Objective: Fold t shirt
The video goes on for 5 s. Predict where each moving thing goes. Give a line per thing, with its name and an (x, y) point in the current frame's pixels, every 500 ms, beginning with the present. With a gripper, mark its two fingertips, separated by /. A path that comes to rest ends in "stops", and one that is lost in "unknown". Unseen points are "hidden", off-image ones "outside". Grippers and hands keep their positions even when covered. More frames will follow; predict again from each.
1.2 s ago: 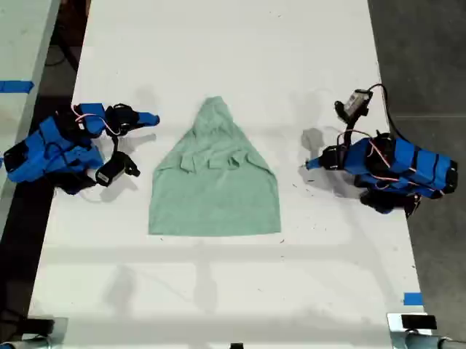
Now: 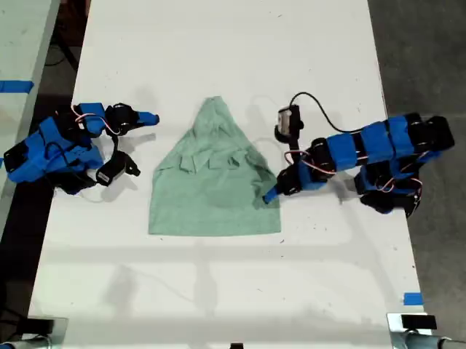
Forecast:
green t-shirt: (214, 180) (219, 181) (226, 183) (222, 183) (218, 183) stops
robot's right gripper: (287, 191)/(270, 194) (283, 196)/(276, 197) (290, 189)/(288, 190) (262, 187)/(260, 188) (241, 198)/(239, 198) (241, 201)/(224, 208) (272, 172)/(258, 175) (305, 173)/(301, 173) (313, 175)/(312, 175) stops

